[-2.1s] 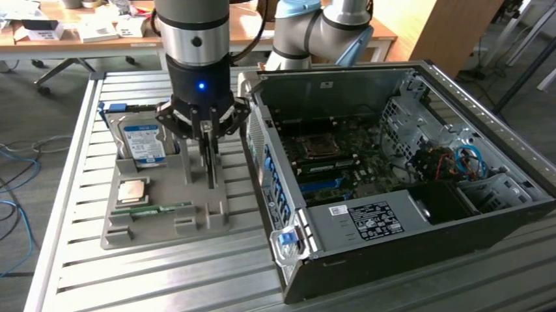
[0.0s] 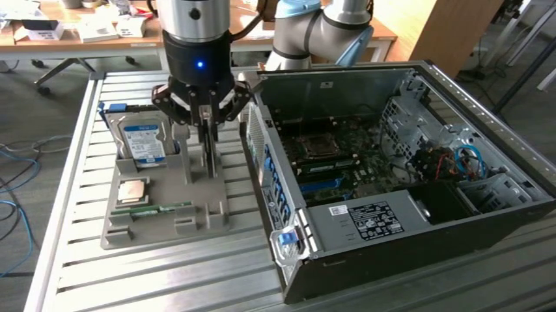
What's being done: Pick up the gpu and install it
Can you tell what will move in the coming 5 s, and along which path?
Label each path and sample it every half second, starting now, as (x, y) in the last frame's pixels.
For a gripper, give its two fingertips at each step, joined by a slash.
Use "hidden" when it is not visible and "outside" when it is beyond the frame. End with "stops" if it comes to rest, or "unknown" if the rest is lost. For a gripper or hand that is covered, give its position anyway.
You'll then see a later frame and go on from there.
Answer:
graphics card: (209, 143) (209, 140) (209, 136) (208, 133) (208, 128) (208, 124) (208, 119) (208, 115) (208, 110) (208, 106) (208, 102)
gripper: (213, 139)/(203, 139) (213, 135)/(202, 136) (213, 132)/(202, 133) (213, 129)/(202, 130) (212, 125)/(201, 126) (212, 120)/(201, 121) (212, 115)/(201, 116) (212, 111)/(201, 111) (213, 106)/(201, 107) (213, 103)/(201, 103) (213, 99)/(201, 100)

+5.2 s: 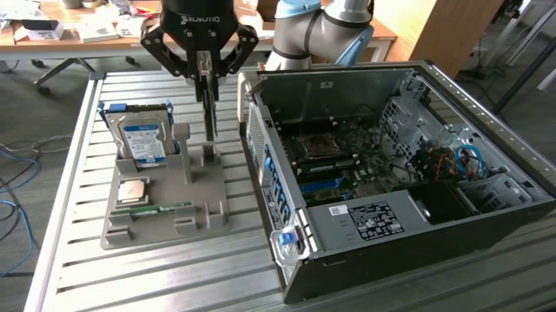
graphics card: (208, 101) (208, 98) (208, 96) (208, 95) (208, 94) (208, 93) (208, 92) (211, 92) (215, 91) (218, 91) (224, 91)
gripper: (213, 97)/(201, 98) (213, 94)/(201, 94) (213, 93)/(201, 94) (213, 93)/(201, 94) (213, 91)/(201, 92) (213, 89)/(201, 90) (213, 89)/(201, 90) (214, 89)/(202, 90) (218, 89)/(206, 89) (223, 88)/(211, 89) (229, 88)/(217, 88)

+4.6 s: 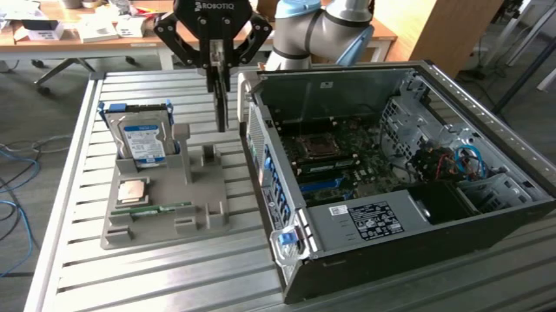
graphics card: (219, 91) (225, 91) (231, 90) (238, 90) (244, 89) (250, 89) (257, 89) (263, 88) (269, 88) (275, 88) (281, 87)
gripper: (224, 88)/(212, 89) (230, 88)/(218, 88) (235, 87)/(224, 88) (241, 87)/(229, 87) (247, 87)/(235, 87) (253, 86)/(242, 87) (259, 86)/(248, 86) (266, 85)/(255, 86) (272, 85)/(261, 85) (278, 84)/(267, 85) (284, 84)/(273, 84)

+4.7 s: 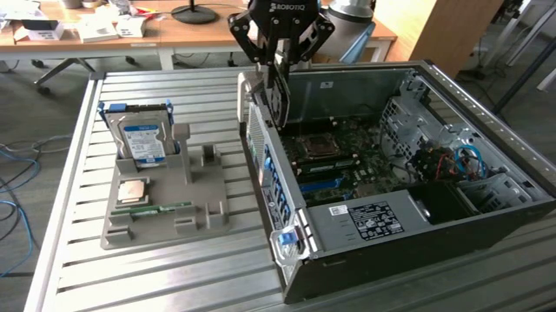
graphics card: (277, 88) (284, 87) (289, 87) (294, 86) (299, 86) (305, 86) (312, 85) (319, 85) (326, 84) (332, 83) (340, 83)
gripper: (280, 84)/(269, 85) (287, 84)/(276, 84) (292, 83)/(281, 84) (297, 83)/(286, 83) (302, 82)/(292, 83) (308, 82)/(297, 82) (315, 81)/(304, 82) (322, 81)/(312, 81) (329, 80)/(319, 81) (334, 80)/(324, 80) (342, 79)/(332, 80)

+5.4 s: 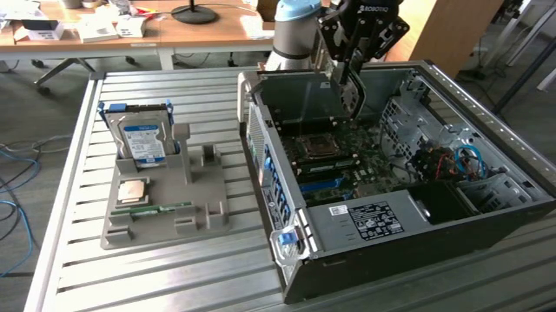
graphics card: (347, 82) (354, 82) (362, 81) (370, 80) (379, 79) (387, 79) (391, 78) (396, 78) (400, 77) (404, 77) (406, 76)
gripper: (349, 79)/(339, 79) (357, 78)/(347, 79) (364, 78)/(355, 78) (373, 77)/(364, 77) (383, 76)/(374, 77) (393, 76)/(384, 76) (398, 75)/(389, 76) (398, 75)/(389, 76) (404, 75)/(396, 75) (412, 74)/(404, 75) (413, 74)/(404, 75)

